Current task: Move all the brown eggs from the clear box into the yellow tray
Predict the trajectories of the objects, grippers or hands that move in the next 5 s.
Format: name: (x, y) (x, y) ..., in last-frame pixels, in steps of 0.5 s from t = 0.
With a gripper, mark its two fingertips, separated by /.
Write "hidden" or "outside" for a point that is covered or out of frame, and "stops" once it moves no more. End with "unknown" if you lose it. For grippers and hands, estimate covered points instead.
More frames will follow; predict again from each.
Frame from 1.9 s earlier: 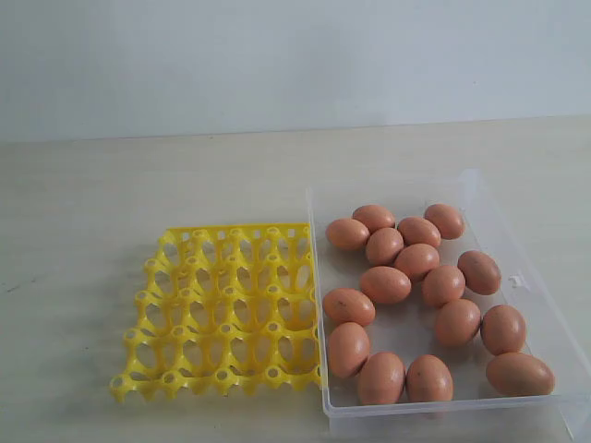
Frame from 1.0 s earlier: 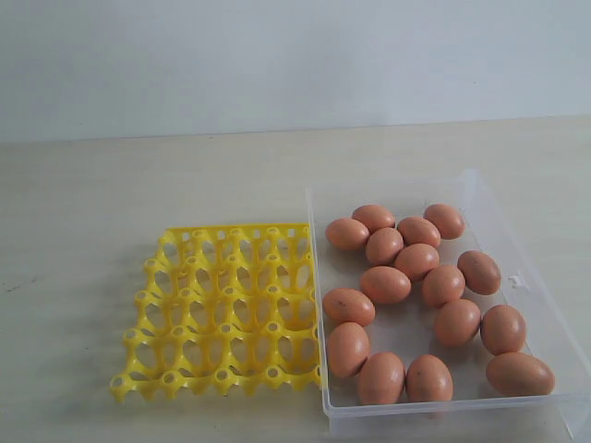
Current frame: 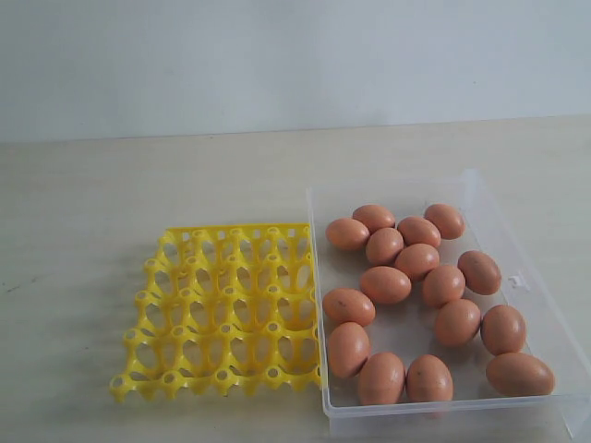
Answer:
brown egg: (418, 233) (418, 233) (418, 233) (418, 233) (418, 233) (418, 233) (418, 233) (418, 233) (419, 236) (406, 232) (339, 198)
brown egg: (444, 221) (444, 221) (444, 221) (444, 221) (444, 221) (444, 221) (444, 221) (444, 221) (445, 221) (444, 223) (428, 225)
brown egg: (384, 246) (384, 246) (384, 246) (384, 246) (384, 246) (384, 246) (381, 249) (381, 249) (377, 253) stops
robot's right gripper: outside (492, 142)/(497, 141) (378, 239)/(426, 218) (364, 241)/(408, 227) (374, 219)/(417, 217) (350, 224)/(387, 223) (370, 230)/(407, 221) (392, 218)/(426, 202) (391, 234)/(421, 215) (389, 245)/(418, 228) (383, 189)/(416, 173)

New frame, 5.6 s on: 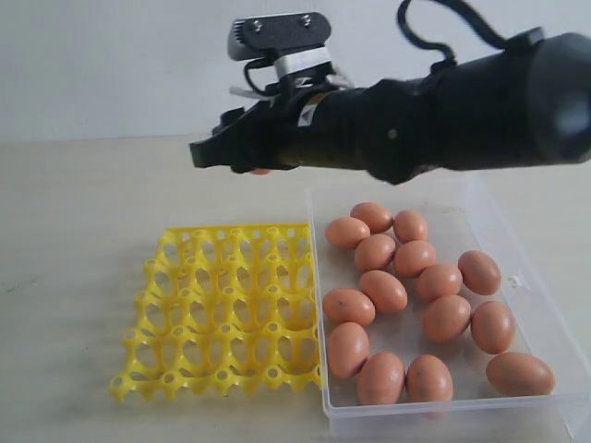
brown egg: (259, 157) hidden hidden hidden hidden (175, 243) stops
brown egg: (479, 272) (479, 272) (479, 272) (479, 272) (479, 272) (479, 272) (479, 272) (479, 272) (471, 274) (460, 276) (450, 278)
brown egg: (439, 282) (439, 282) (439, 282) (439, 282) (439, 282) (439, 282) (439, 282) (439, 282) (429, 288) (422, 294) (419, 298)
robot's right gripper: (217, 138)/(259, 128) (133, 187)/(174, 174) (128, 204)/(167, 191) (140, 225)/(177, 211) (141, 224)/(178, 211) (141, 224)/(178, 211) (139, 207)/(182, 193) (372, 174)/(376, 172) (404, 264)/(446, 262) (390, 274)/(431, 273) (421, 240)/(463, 234)

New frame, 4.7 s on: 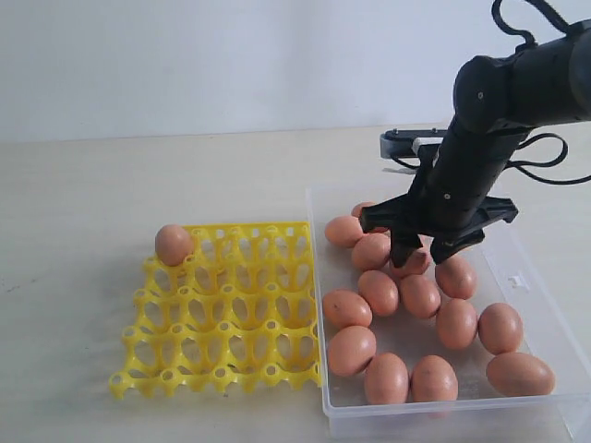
brown egg: (455, 277) (447, 279) (447, 279) (448, 278) (445, 254) (412, 225) (333, 221) (254, 217) (206, 215) (206, 214) (208, 226)
robot's right gripper: (394, 260)/(435, 256) (429, 239)/(471, 234) (422, 262)/(463, 258) (422, 284)/(462, 280) (414, 262)/(451, 257) (396, 188)/(435, 182) (197, 182)/(235, 164) (175, 212)/(209, 196) (182, 220)/(217, 207) stops

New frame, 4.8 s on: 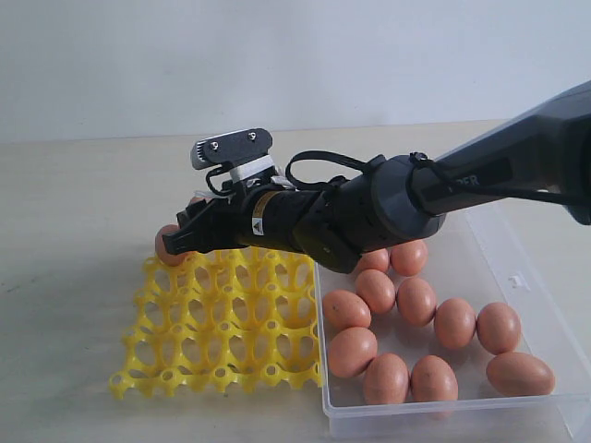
brown egg: (206, 214) (211, 244) stops
brown egg: (375, 291) (375, 291) (375, 291) (375, 291) (375, 291) (375, 291) (374, 291) (368, 288) (355, 281) stops
brown egg: (455, 324) (455, 324) (455, 324) (455, 324) (455, 324) (456, 322) (452, 323) (445, 325) (437, 334) (410, 333) (401, 326)
brown egg: (500, 328) (500, 328) (500, 328) (500, 328) (500, 328) (501, 328) (496, 327) (491, 327) (487, 331) (470, 344) (452, 346)
brown egg: (520, 375) (520, 375) (520, 375) (520, 375) (520, 375) (520, 375) (520, 375) (520, 375) (518, 374) (517, 374) (502, 365)
robot's right gripper: (183, 221)/(218, 208) (183, 224)/(223, 210) (212, 196)/(217, 194) (383, 190)/(383, 190) (423, 293)/(445, 292) (421, 302)/(460, 298) (398, 275)/(435, 274) (391, 293)/(427, 293) (382, 311)/(430, 309) (385, 304)/(431, 298) (382, 304)/(427, 293)

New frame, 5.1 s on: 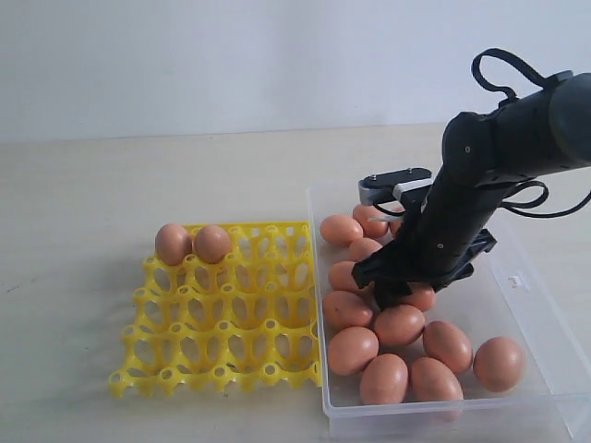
brown egg: (413, 296) (404, 298) (412, 311) (408, 308) (408, 308) (409, 310) hidden hidden (248, 217) (248, 217) (251, 232)
brown egg: (399, 325) (402, 330) (403, 345) stops
robot's right gripper: (379, 304)/(422, 291) (371, 305)/(408, 290) (377, 318)/(415, 304) (372, 313)/(420, 294) (374, 309)/(415, 287) (379, 314)/(414, 292) (364, 242)/(398, 227) (252, 174)/(286, 169) (221, 219)/(251, 205) stops

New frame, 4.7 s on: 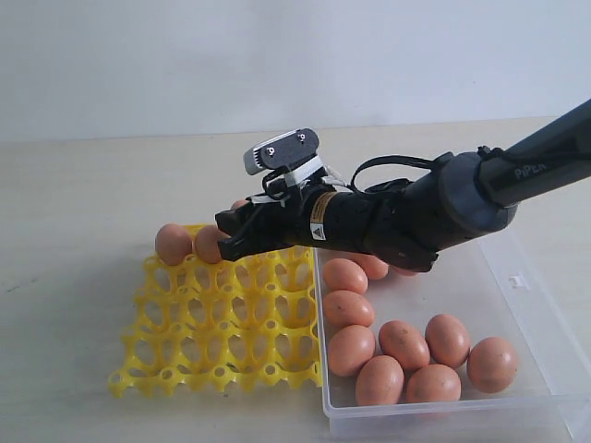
brown egg: (248, 217) (253, 242) stops
robot's right gripper: (222, 221)/(251, 205) (220, 219)/(251, 202) (283, 157)/(293, 152) (424, 201)/(427, 200) (397, 224)/(434, 214) (386, 244)/(421, 234) (378, 249)/(412, 239) (378, 255)/(412, 246) (380, 263)/(415, 253) (382, 268)/(415, 257) (344, 167)/(381, 157)

